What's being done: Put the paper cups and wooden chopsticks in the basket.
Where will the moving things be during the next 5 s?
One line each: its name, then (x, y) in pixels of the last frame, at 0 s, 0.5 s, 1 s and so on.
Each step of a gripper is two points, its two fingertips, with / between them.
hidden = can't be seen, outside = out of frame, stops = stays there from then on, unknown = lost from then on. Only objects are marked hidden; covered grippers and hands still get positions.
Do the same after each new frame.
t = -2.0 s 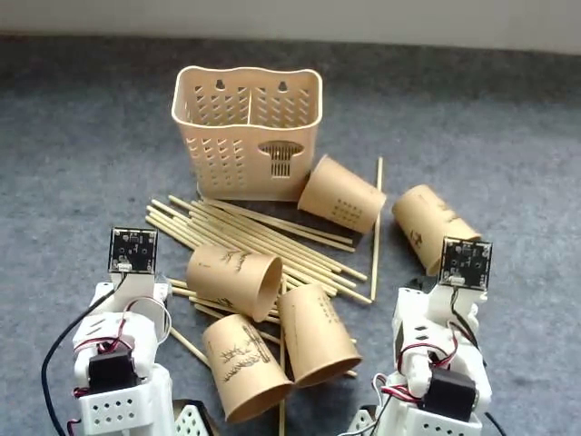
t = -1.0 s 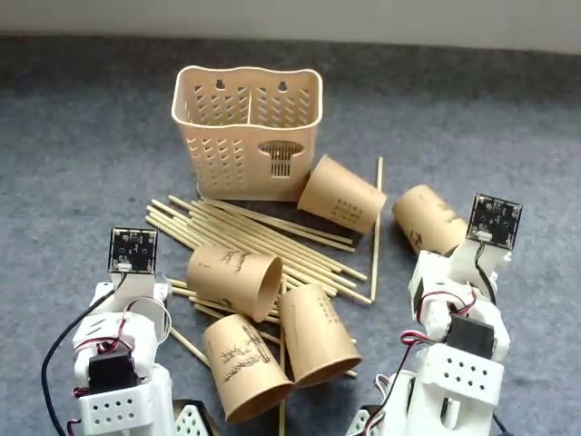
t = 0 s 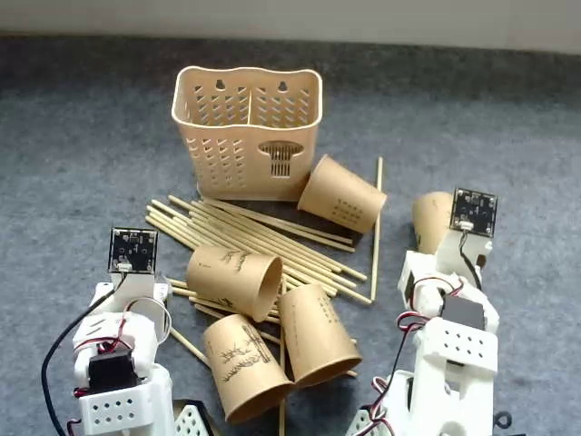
brown paper cup: (448, 235) (456, 228) (466, 215) (471, 191) (433, 153) (386, 118) (357, 99) (342, 88) (321, 86) (299, 84) (291, 83)
right gripper: (428, 257)/(441, 256) (435, 252)/(447, 251) (441, 246)/(453, 244) (441, 234)/(453, 231) (415, 200)/(427, 193) (381, 161)/(392, 152) (360, 140)/(371, 131) (349, 130)/(359, 121) (341, 130)/(359, 114) (331, 135)/(355, 114) (289, 137)/(315, 117)

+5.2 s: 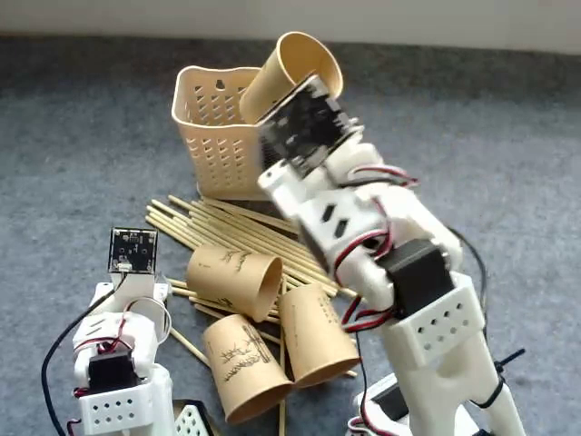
brown paper cup: (291, 83) (291, 83) (291, 83) (292, 82) (293, 81) (293, 80) (295, 74) (294, 75) (282, 114) stops
right gripper: (264, 138)/(292, 118) (256, 117)/(283, 102) (247, 95)/(274, 87) (242, 95)/(267, 88) (239, 101)/(261, 94) (236, 107)/(255, 101) (255, 105)/(271, 100) (272, 105)/(285, 101) (257, 119)/(269, 118) (263, 140)/(274, 141) (301, 179)/(311, 179)

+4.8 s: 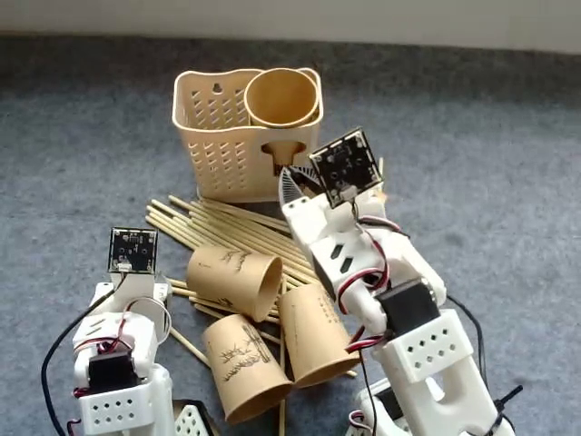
right gripper: (284, 167)/(294, 167) (327, 198)/(337, 197) (340, 226)/(350, 226) (351, 235)/(361, 235) (357, 241)/(367, 240) (357, 243)/(370, 242) (358, 248)/(372, 247) (358, 253)/(375, 251) (360, 251)/(379, 249) (363, 219)/(387, 210) (355, 225)/(379, 203)

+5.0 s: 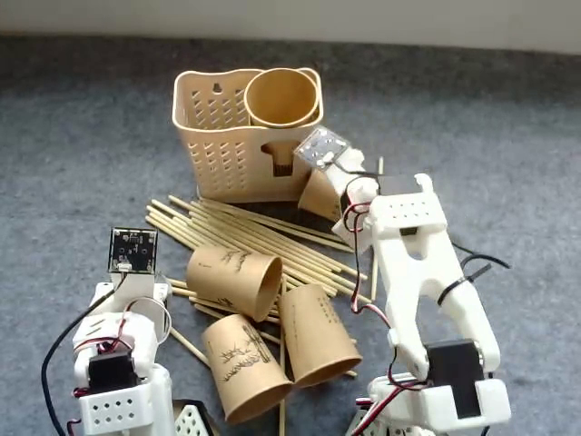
brown paper cup: (340, 195) (340, 195) (338, 204) (336, 213) (338, 206) (340, 169) (342, 126) (340, 87) (307, 74) (293, 67) (289, 67)
left gripper: (130, 295)/(143, 295) (130, 295)/(143, 295) (130, 295)/(143, 295) (130, 295)/(143, 295) (130, 295)/(143, 295) (130, 295)/(143, 295) (130, 295)/(143, 295) (130, 295)/(143, 295) (132, 305)/(144, 305) (134, 320)/(146, 320) (134, 327)/(147, 327)
right gripper: (355, 225)/(379, 203) (354, 225)/(377, 200) (356, 226)/(374, 199) (357, 233)/(375, 205) (355, 230)/(377, 201) (344, 202)/(372, 178) (330, 169)/(366, 153) (316, 134)/(358, 124) (285, 116)/(326, 106) (271, 107)/(312, 97) (266, 107)/(308, 97)

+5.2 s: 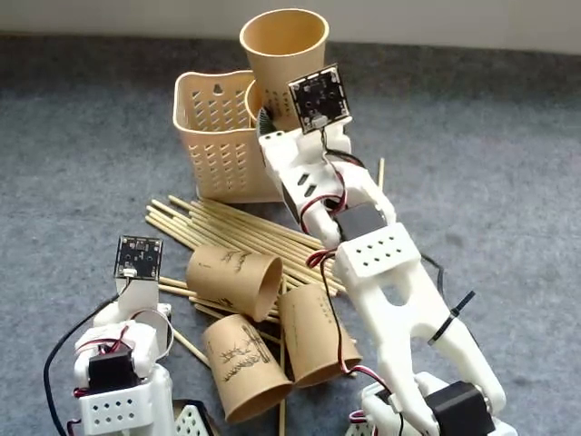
brown paper cup: (287, 67) (269, 73) (269, 74) (269, 74) (273, 79) (277, 83) (280, 89) (281, 100) (282, 108) stops
right gripper: (262, 108)/(305, 98) (260, 123)/(300, 110) (267, 113)/(298, 105) (286, 110)/(309, 103) (294, 116)/(316, 109) (301, 122)/(323, 115) (307, 125)/(328, 119) (310, 125)/(330, 118) (311, 127)/(331, 120) (308, 142)/(327, 135) (308, 168)/(327, 160)

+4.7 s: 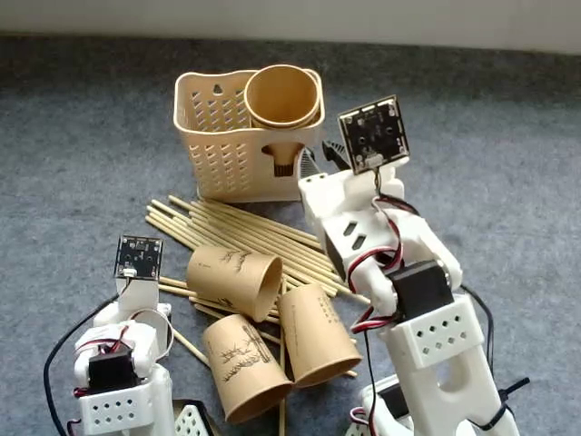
brown paper cup: (317, 335) (317, 335) (317, 335) (317, 335) (317, 335) (317, 335) (317, 335) (317, 335) (318, 334) (326, 332) (342, 327)
right gripper: (306, 148)/(325, 141) (309, 182)/(328, 173) (314, 219)/(331, 208) (320, 267)/(336, 254) (320, 312)/(333, 295) (311, 343)/(322, 322) (305, 341)/(319, 320) (301, 326)/(324, 304) (298, 320)/(326, 297) (302, 317)/(331, 296) (314, 310)/(344, 293)

